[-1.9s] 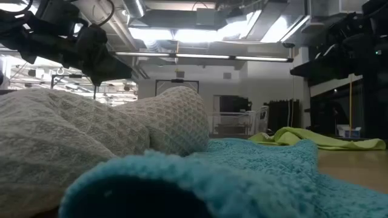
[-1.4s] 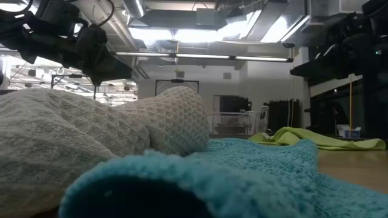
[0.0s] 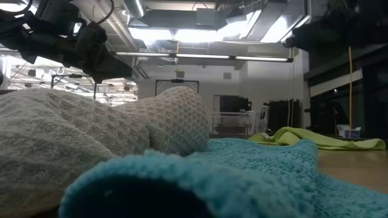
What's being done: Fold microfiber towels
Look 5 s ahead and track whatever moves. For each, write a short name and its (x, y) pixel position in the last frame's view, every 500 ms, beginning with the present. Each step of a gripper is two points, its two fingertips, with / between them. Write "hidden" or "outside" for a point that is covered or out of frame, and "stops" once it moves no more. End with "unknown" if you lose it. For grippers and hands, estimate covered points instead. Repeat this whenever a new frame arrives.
green microfiber towel: (312, 139) (312, 139) (312, 139) (312, 139) (312, 139) (312, 139) (312, 133) (285, 110) (230, 82) (231, 77) (255, 81)
robot's left gripper: (132, 74)/(131, 70) (133, 70)/(134, 66) (130, 78)/(131, 74) (130, 78)/(131, 74) (130, 78)/(131, 74) (130, 78)/(132, 74) (130, 78)/(131, 74) (131, 72)/(130, 65) (139, 10)/(135, 0) (202, 30)/(202, 22) (247, 58)/(249, 51)
robot's right gripper: (290, 27)/(285, 37) (295, 89)/(300, 92) (339, 125)/(346, 123) (358, 139)/(360, 135) (354, 151)/(355, 146) (354, 149)/(354, 148) (343, 114)/(343, 114) (271, 56)/(271, 56) outside outside outside

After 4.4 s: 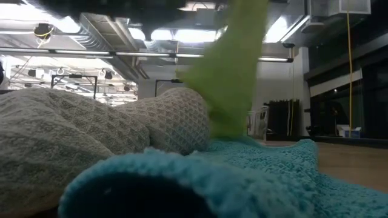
green microfiber towel: (226, 76) (250, 80) (274, 84) (272, 85) (241, 83) (248, 84) (255, 85) (248, 85) (245, 86) (251, 84) (255, 86)
robot's left gripper: (190, 16)/(190, 8) (241, 59)/(243, 51) (250, 44)/(256, 37) (252, 30)/(261, 21) (219, 60)/(229, 58) (215, 52)/(222, 49) (228, 7)/outside (232, 2)/outside (234, 15)/(242, 7) (234, 22)/(242, 15) (235, 27)/(243, 19)

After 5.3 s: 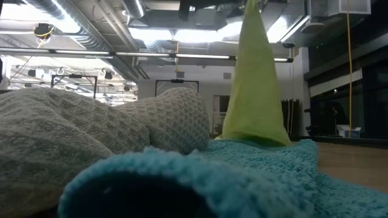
green microfiber towel: (255, 90) (248, 87) (252, 90) (256, 87) (257, 85) (252, 88) (239, 84) (243, 85) (262, 88) (268, 89) (269, 89)
robot's left gripper: outside (234, 24)/(243, 19) (246, 18)/(255, 10) outside (245, 9)/(255, 1) (234, 31)/(244, 27) (220, 59)/(230, 57) (206, 80)/(214, 82) (209, 85)/(215, 89) (214, 80)/(218, 80) (206, 123)/(210, 129)

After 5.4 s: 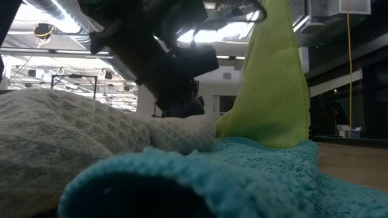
green microfiber towel: (271, 90) (271, 90) (272, 90) (272, 90) (272, 90) (272, 90) (269, 88) (266, 87) (220, 77) (203, 82) (210, 92)
robot's left gripper: (208, 124)/(211, 133) (219, 118)/(221, 126) (218, 121)/(218, 130) (224, 116)/(225, 125) (228, 118)/(227, 127) (231, 116)/(230, 125) (232, 115)/(232, 116) (214, 72)/(214, 72) (171, 20)/(171, 20) (158, 33)/(158, 33) (152, 45)/(152, 45)
robot's right gripper: outside outside outside outside outside outside outside outside (260, 6)/(260, 6) (259, 24)/(259, 24) (273, 36)/(273, 36)

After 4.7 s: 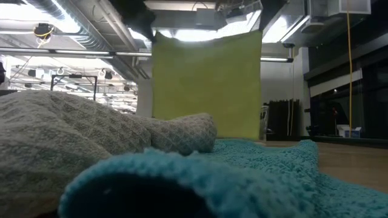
green microfiber towel: (207, 87) (211, 95) (224, 110) (229, 121) (226, 127) (223, 134) (223, 140) stops
robot's left gripper: (154, 43)/(154, 43) (147, 45)/(147, 45) (132, 75)/(132, 75) (140, 93)/(140, 93) (148, 98)/(148, 98) (146, 118)/(146, 118) (139, 122)/(142, 125) (131, 107)/(135, 109) (163, 124)/(166, 125) (160, 132)/(164, 133) (143, 109)/(146, 110)
robot's right gripper: (261, 30)/(261, 30) (284, 35)/(284, 35) (316, 64)/(316, 64) (306, 78)/(306, 78) (278, 88)/(278, 88) (279, 111)/(279, 111) (279, 113)/(277, 112) (305, 103)/(300, 103) (270, 120)/(267, 120) (274, 135)/(273, 132) (258, 119)/(256, 119)

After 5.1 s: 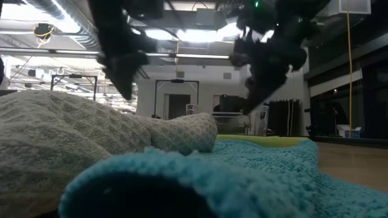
green microfiber towel: (223, 140) (223, 140) (223, 140) (223, 140) (223, 140) (223, 140) (223, 140) (226, 139) (225, 131) (222, 122) (232, 121)
robot's left gripper: (123, 97)/(125, 99) (110, 71)/(113, 73) (106, 71)/(108, 73) (106, 71)/(108, 73) (107, 71)/(110, 73) (109, 71)/(112, 73) (111, 71)/(115, 73) (110, 72)/(113, 73) (110, 73)/(113, 74) (120, 75)/(123, 74) (143, 80)/(141, 75)
robot's right gripper: (243, 107)/(241, 110) (170, 84)/(170, 86) (137, 91)/(139, 94) (137, 131)/(145, 127) (135, 151)/(141, 142) (134, 148)/(142, 142) (138, 146)/(139, 145) (150, 144)/(150, 144) (163, 130)/(163, 130) (179, 103)/(179, 103) (200, 101)/(200, 101)

